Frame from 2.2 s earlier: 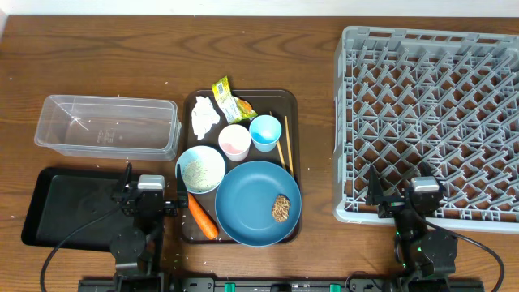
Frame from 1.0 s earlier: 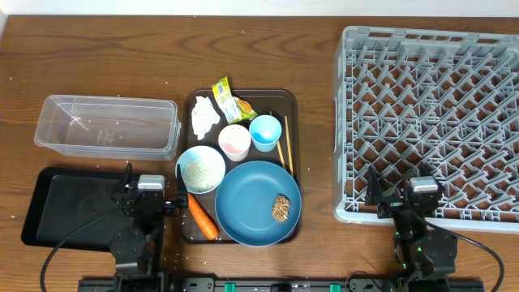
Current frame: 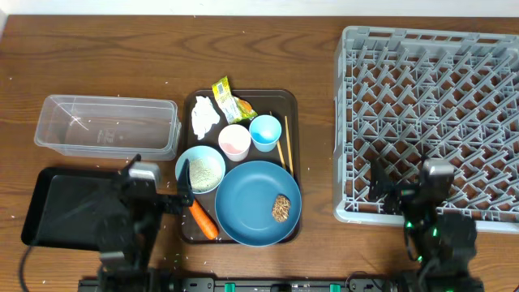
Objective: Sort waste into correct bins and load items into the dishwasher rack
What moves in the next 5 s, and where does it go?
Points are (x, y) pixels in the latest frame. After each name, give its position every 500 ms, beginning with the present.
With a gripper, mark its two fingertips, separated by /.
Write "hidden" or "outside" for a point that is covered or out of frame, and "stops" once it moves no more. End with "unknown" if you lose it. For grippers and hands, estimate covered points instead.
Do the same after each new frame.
pink cup: (234, 142) (234, 142) (234, 142) (234, 142) (252, 127) (271, 113) (285, 106) (331, 110) (392, 113) (449, 128) (490, 150)
robot's left gripper: (142, 155)/(185, 157) (153, 134)/(194, 128) (191, 125)/(218, 122) (210, 139)/(226, 136) (218, 138)/(219, 138) (252, 105)/(252, 105) (282, 105)/(282, 105) (281, 103)/(286, 107) (260, 95)/(280, 98) (255, 100)/(277, 102) (254, 104)/(276, 105)
robot's right gripper: (374, 157)/(418, 155) (366, 104)/(410, 108) (354, 104)/(394, 108) (352, 109)/(392, 114) (354, 108)/(391, 113) (328, 108)/(351, 99) (305, 121)/(310, 93) (296, 123)/(297, 105) (378, 107)/(395, 101) (444, 133)/(464, 144) (511, 154)/outside

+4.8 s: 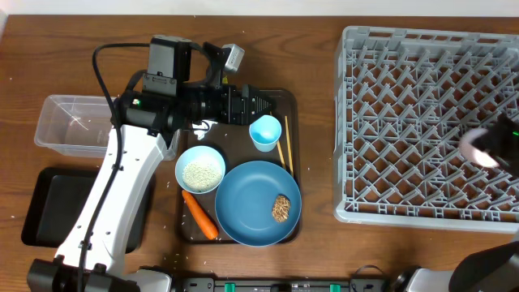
pink cup: (480, 148) (505, 154) (500, 157) (497, 158) (496, 158) (496, 158) (496, 158) hidden (496, 158) hidden (496, 158)
light blue cup: (265, 132) (265, 132) (265, 132) (265, 132) (264, 131) (260, 123) (276, 94) (293, 106) (293, 105) (314, 103) (442, 115)
robot's left gripper: (254, 104)/(276, 105) (254, 104)/(276, 105) (252, 104)/(275, 105) (229, 113)/(259, 116) (238, 128)/(254, 129) (246, 131)/(247, 131) (263, 97)/(263, 97) (285, 104)/(285, 104) (285, 103)/(285, 103) (284, 92)/(286, 94) (275, 84)/(277, 86)
robot's right gripper: (484, 146)/(501, 161) outside (508, 139)/outside (475, 96)/(498, 118) (418, 99)/(446, 111) (424, 101)/(455, 113) (382, 99)/(404, 88) (319, 107)/(331, 80) (294, 124)/(300, 101) (321, 118)/(331, 100) (446, 119)/(467, 127)

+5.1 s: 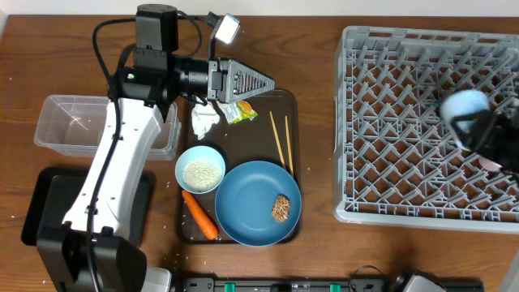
light blue cup: (467, 117) (475, 146) (460, 152) (451, 153) stops
yellow snack wrapper: (232, 102) (232, 102) (232, 102) (232, 102) (232, 102) (232, 102) hidden hidden hidden (114, 131) (114, 131)
robot's left gripper: (275, 84)/(277, 85) (275, 84)/(277, 85) (275, 84)/(278, 85) (235, 124)/(254, 120) (214, 114)/(235, 113) (226, 117)/(242, 115) (228, 111)/(228, 111) (146, 117)/(147, 117) (147, 125)/(163, 112) (198, 119)/(220, 118) (210, 124)/(211, 124)
robot's right gripper: (462, 124)/(483, 136) (468, 146)/(485, 164) (455, 138)/(475, 163) (463, 93)/(491, 112) (418, 99)/(446, 108) (396, 108)/(421, 116) (396, 105)/(421, 112) stops

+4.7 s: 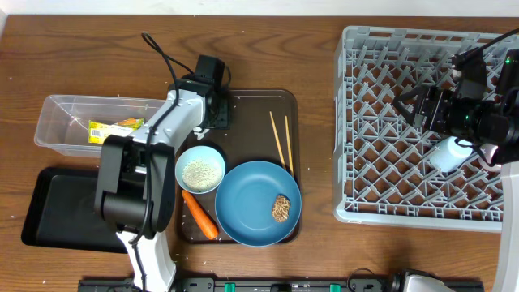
crumpled white tissue: (204, 117) (205, 122) (148, 115) (149, 120) (150, 125) stops
light blue bowl: (200, 170) (200, 170) (200, 170) (200, 170) (200, 170) (200, 167) (197, 157) (180, 157) (141, 174) (102, 192) (94, 195)
white rice: (201, 174) (201, 174) (201, 174) (201, 174) (201, 174) (201, 171) (198, 161) (182, 165) (145, 189) (109, 213) (105, 225)
robot's left gripper: (199, 121)/(223, 120) (208, 126)/(209, 126) (149, 111)/(151, 110) (151, 125)/(173, 116) (209, 160)/(229, 160) (218, 169)/(226, 168) (219, 169)/(220, 169) (206, 145)/(207, 144) (132, 156)/(133, 156) (108, 181)/(108, 180) (99, 188)/(99, 187)

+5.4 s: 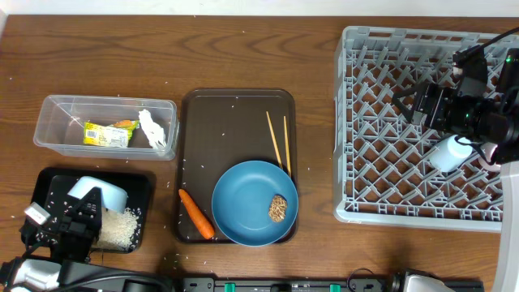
light blue bowl: (98, 195) (98, 194) (97, 186) (168, 130) (246, 104) (288, 98) (347, 90) (387, 127) (390, 141) (386, 145) (387, 146)
robot's left gripper: (106, 188)/(106, 188) (106, 187)/(106, 186) (104, 185)/(104, 185) (157, 120)/(157, 121) (296, 136)/(297, 136) (297, 103)/(297, 103) (355, 76)/(355, 76) (402, 132)/(402, 132) (401, 139)/(401, 139) (397, 141)/(398, 141) (400, 135)/(401, 135)
robot's right gripper: (395, 98)/(425, 106) (395, 97)/(425, 105) (395, 98)/(425, 106) (396, 97)/(424, 105) (385, 101)/(409, 102) (388, 100)/(414, 104) (458, 99)/(487, 123) (466, 103)/(494, 131) (464, 108)/(492, 136) stops

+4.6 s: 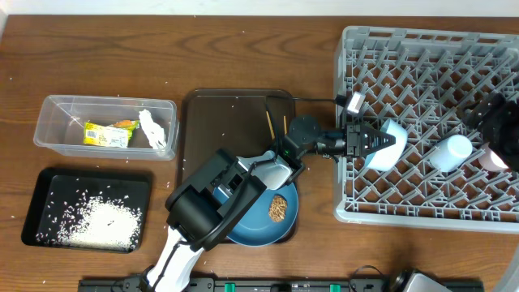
light blue bowl: (386, 145) (387, 146) (382, 148) (371, 148) (367, 149) stops
dark blue plate: (255, 204) (255, 204) (255, 204) (255, 204) (255, 204) (255, 204) (255, 204) (255, 204) (248, 200) (236, 193) (230, 190)
brown mushroom: (277, 208) (277, 208) (277, 208) (277, 208) (277, 208) (277, 208) hidden hidden hidden (257, 189) (250, 187)
robot's left gripper: (398, 140)/(398, 140) (402, 136)/(402, 136) (392, 136)/(394, 134) (370, 131)/(382, 122) (347, 139)/(367, 126) (243, 140)/(278, 133) (250, 199)/(277, 213) (263, 234)/(281, 251) (264, 230)/(273, 239) (264, 215)/(266, 217) (256, 215)/(256, 216)

